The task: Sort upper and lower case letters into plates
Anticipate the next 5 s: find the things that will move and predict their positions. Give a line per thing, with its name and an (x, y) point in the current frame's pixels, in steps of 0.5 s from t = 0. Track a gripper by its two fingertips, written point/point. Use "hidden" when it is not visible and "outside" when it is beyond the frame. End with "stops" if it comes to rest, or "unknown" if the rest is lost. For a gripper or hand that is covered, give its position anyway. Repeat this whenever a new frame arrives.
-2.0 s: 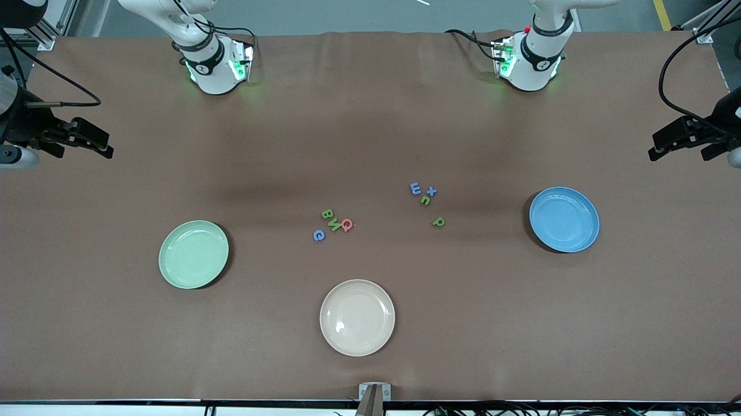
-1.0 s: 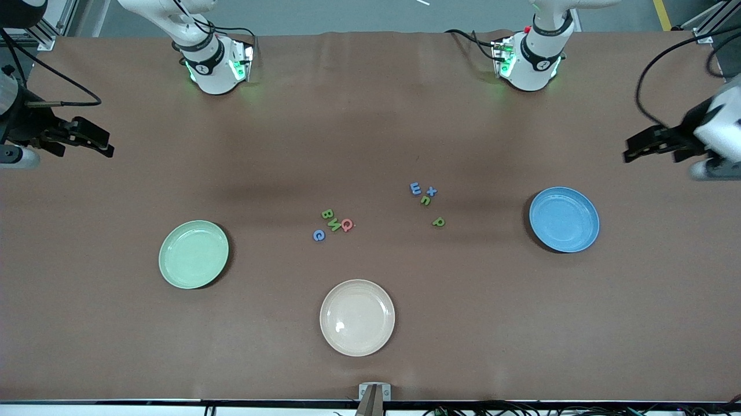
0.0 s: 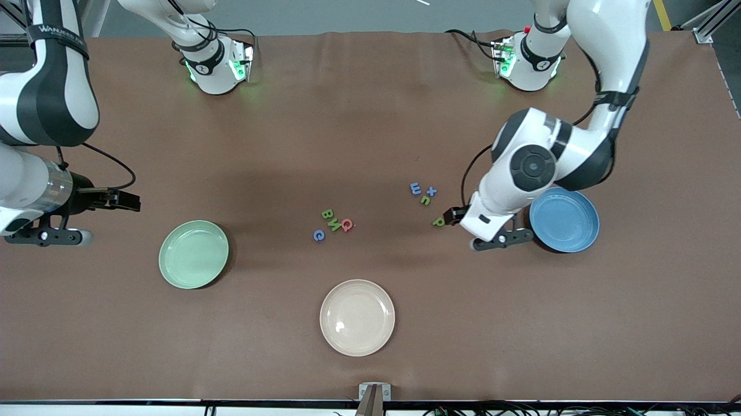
robot's left gripper: (454, 222)/(488, 216) (427, 220)/(456, 212) (425, 225)/(453, 219) (426, 225)/(451, 219) (429, 225)/(447, 221) (432, 225)/(444, 222) (437, 229)/(449, 226) (488, 225)/(501, 223) (541, 211)/(554, 212) (561, 208)/(574, 209) (558, 208)/(570, 209)
robot's right gripper: (97, 206)/(138, 207) (184, 229)/(216, 241) (268, 238)/(294, 256) (295, 237)/(317, 256) (303, 234)/(323, 251) (309, 234)/(323, 247) (312, 233)/(325, 245) (313, 230)/(326, 241) (315, 232)/(323, 238) (256, 247)/(266, 253) (191, 254)/(201, 258)

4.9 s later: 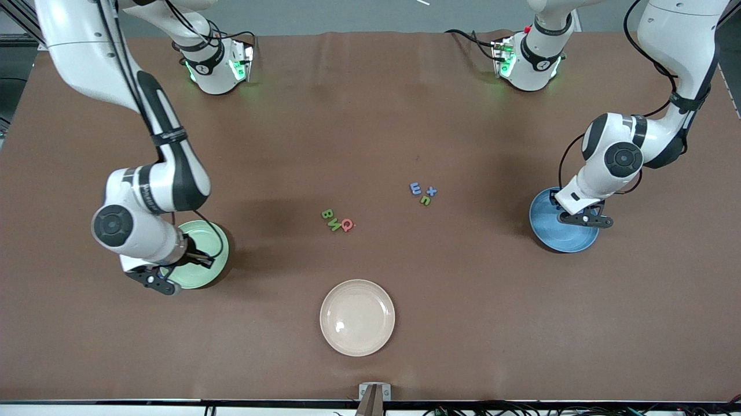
robot's left gripper: (559, 207)/(572, 209) (555, 209)/(570, 210) (539, 209)/(571, 212) (490, 206)/(522, 206) (451, 194)/(481, 202) (426, 184)/(449, 199) (419, 182)/(436, 195) (422, 185)/(438, 197) (422, 185)/(436, 195) (427, 189)/(435, 195) (432, 189)/(439, 194)
robot's right gripper: (198, 257)/(208, 261) (190, 245)/(200, 249) (199, 240)/(208, 243) (193, 241)/(210, 247) (229, 239)/(254, 252) (283, 222)/(306, 239) (290, 213)/(310, 231) (303, 205)/(321, 222) (310, 201)/(328, 218) (314, 202)/(330, 218) (318, 205)/(330, 217)

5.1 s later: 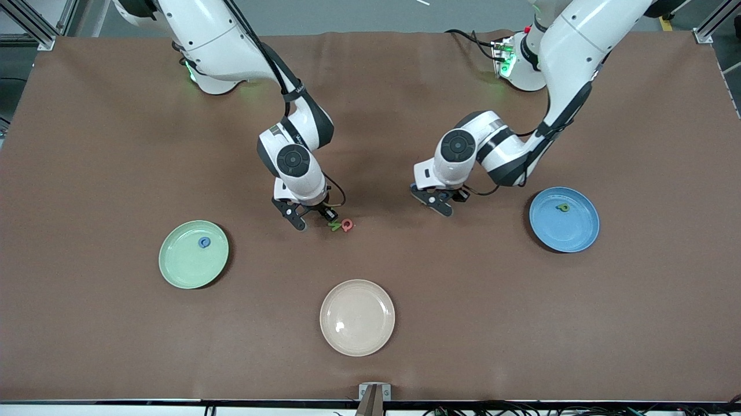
green letter B: hidden hidden (324, 215) hidden hidden hidden hidden (180, 251) (181, 251) hidden hidden
robot's left gripper: (440, 192)/(447, 197) (486, 214)/(495, 218) (547, 225)/(557, 226) (570, 220)/(579, 220) (577, 219)/(586, 220) (571, 223)/(580, 223) (572, 222)/(581, 223) (554, 227)/(581, 230) (505, 230)/(536, 226) (444, 222)/(470, 208) (424, 218)/(443, 196)
robot's right gripper: (318, 205)/(330, 216) (323, 203)/(333, 213) (327, 206)/(333, 211) (285, 230)/(292, 235) (228, 243)/(236, 247) (198, 243)/(206, 245) (180, 246)/(188, 247) (177, 247)/(188, 249) (171, 247)/(199, 253) (186, 246)/(214, 254) (190, 246)/(218, 254)

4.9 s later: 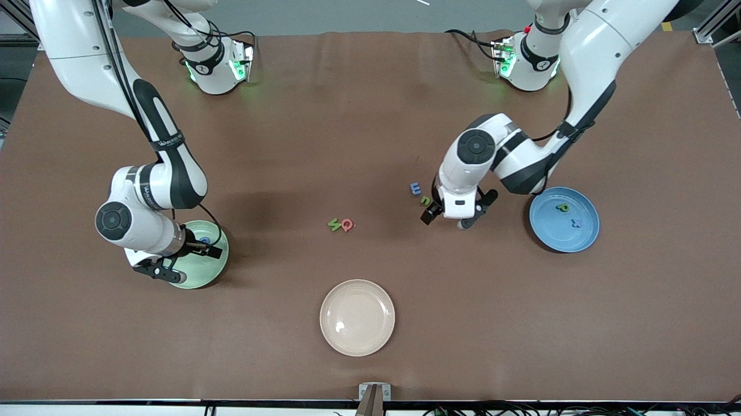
robot's left gripper: (429, 220)/(449, 199) (420, 217)/(437, 193) (418, 214)/(434, 191) (417, 212)/(431, 190) (418, 210)/(428, 193) (418, 211)/(426, 198) (420, 208)/(424, 201) (431, 222)/(436, 216) (481, 231)/(488, 225) (540, 224)/(549, 221) (560, 223)/(569, 222)
robot's right gripper: (189, 246)/(218, 254) (190, 245)/(218, 254) (205, 243)/(231, 256) (265, 220)/(287, 240) (307, 199)/(325, 223) (315, 209)/(331, 233) (322, 217)/(337, 240) (332, 212)/(345, 232) (334, 215)/(344, 231) stops

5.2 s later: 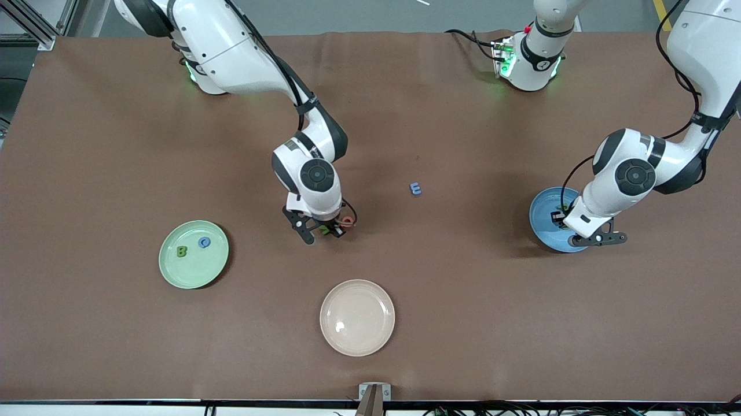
green letter N: (326, 229) hidden hidden hidden (205, 250) (211, 252) (215, 253) hidden hidden (215, 253) (215, 253)
robot's left gripper: (561, 226)/(570, 225) (556, 229)/(565, 229) (556, 230)/(570, 230) (542, 222)/(575, 222) (496, 212)/(527, 205) (429, 196)/(458, 185) (405, 196)/(432, 187) (407, 196)/(428, 189) (409, 196)/(425, 190) (409, 195)/(421, 191) (410, 194)/(417, 191)
robot's right gripper: (325, 221)/(332, 229) (284, 228)/(292, 235) (238, 236)/(246, 242) (203, 241)/(212, 246) (205, 243)/(214, 248) (207, 246)/(216, 250) (208, 248)/(222, 254) (190, 234)/(220, 247) (262, 226)/(287, 245) (312, 217)/(331, 240) (330, 209)/(347, 230)

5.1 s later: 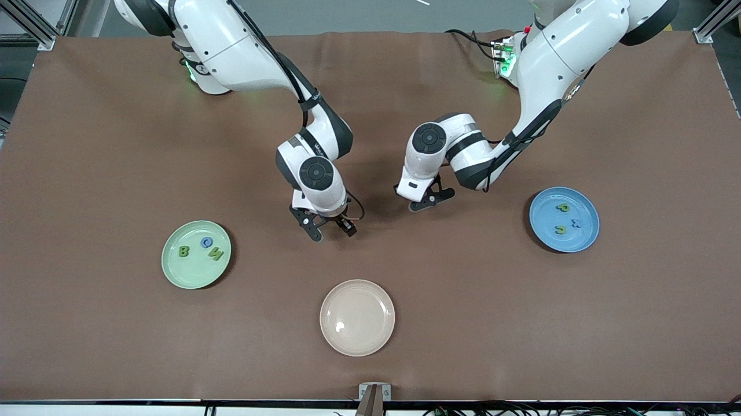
robot's left gripper: (410, 195)/(417, 192) (435, 218)/(443, 214) (504, 239)/(512, 236) (542, 229)/(550, 227) (540, 222)/(549, 222) (544, 221)/(553, 221) (542, 221)/(551, 221) (540, 221)/(554, 221) (545, 226)/(578, 224) (567, 229)/(603, 223) (596, 231)/(634, 224)
robot's right gripper: (332, 209)/(349, 229) (338, 209)/(352, 225) (342, 215)/(349, 223) (313, 228)/(321, 236) (250, 235)/(260, 241) (200, 246)/(211, 250) (194, 255)/(204, 258) (194, 256)/(204, 260) (192, 258)/(204, 262) (179, 251)/(207, 259) (132, 222)/(166, 227)

